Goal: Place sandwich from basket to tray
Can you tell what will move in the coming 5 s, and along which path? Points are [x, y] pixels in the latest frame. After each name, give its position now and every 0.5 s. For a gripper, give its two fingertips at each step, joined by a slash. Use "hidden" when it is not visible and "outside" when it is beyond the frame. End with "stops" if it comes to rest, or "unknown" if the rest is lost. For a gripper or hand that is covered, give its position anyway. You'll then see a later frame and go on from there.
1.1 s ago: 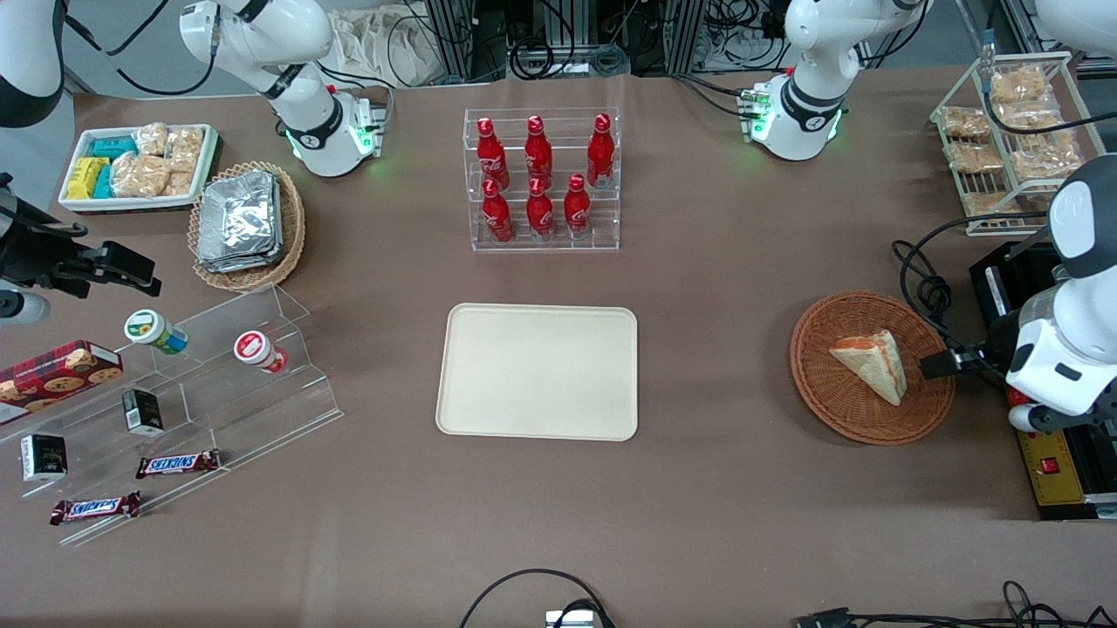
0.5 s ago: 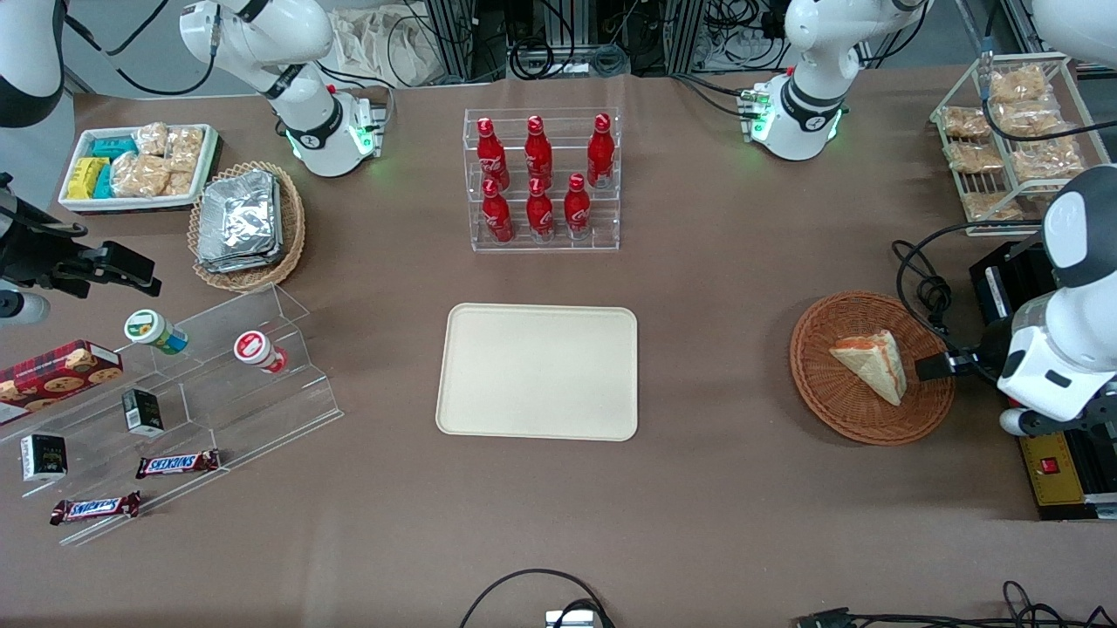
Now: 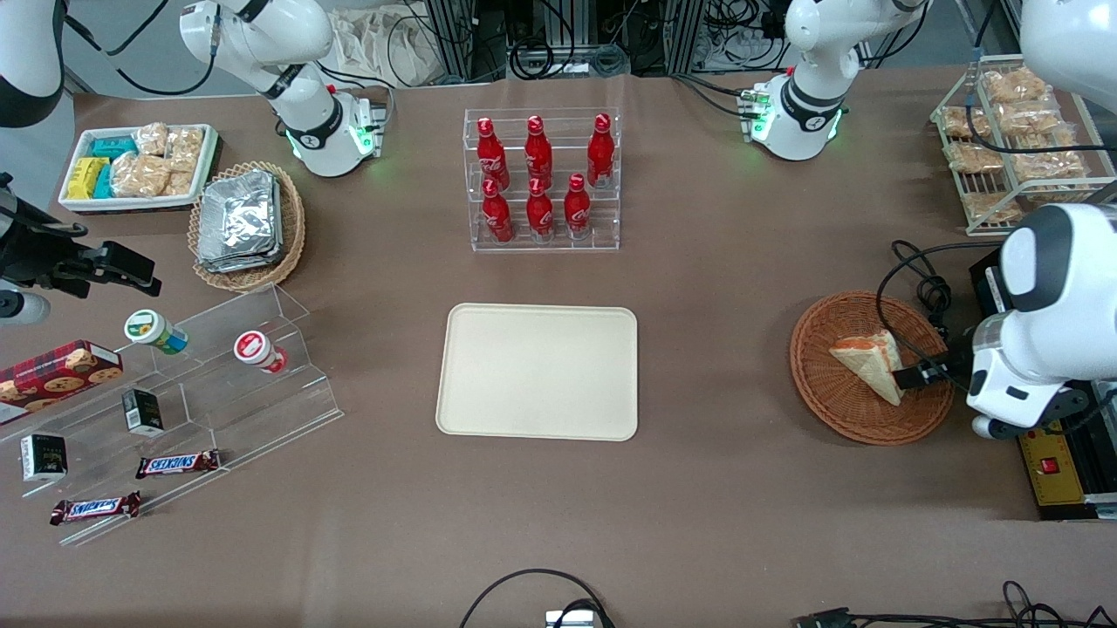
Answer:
triangular sandwich: [874, 363] [874, 363] [874, 363] [874, 363] [875, 367] [879, 377] [871, 385] [728, 382] [628, 374] [612, 372] [606, 372]
gripper: [900, 376]/[952, 355] [879, 366]/[915, 339] [870, 359]/[904, 330] [864, 358]/[895, 330] [875, 359]/[892, 343] [915, 367]/[926, 357] [875, 368]/[885, 363] [724, 352]/[736, 350] [628, 351]/[639, 350] [603, 355]/[613, 355] [607, 354]/[618, 354]

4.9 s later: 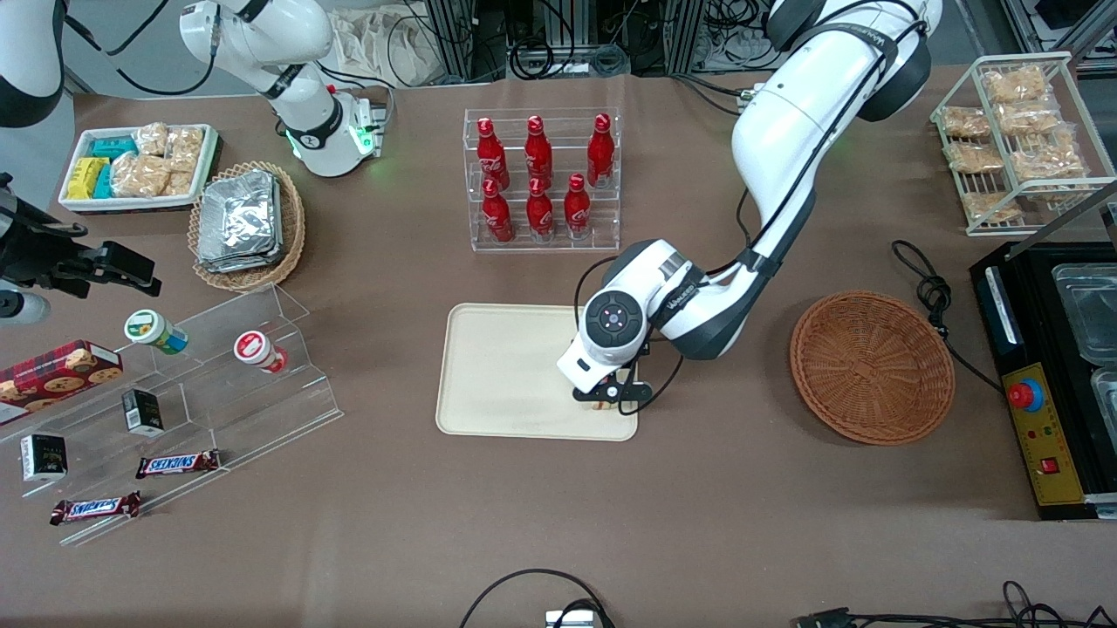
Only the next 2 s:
gripper: [607, 354]/[616, 354] [625, 351]/[666, 347] [709, 350]/[765, 339] [804, 343]/[863, 334] [880, 354]/[942, 341]

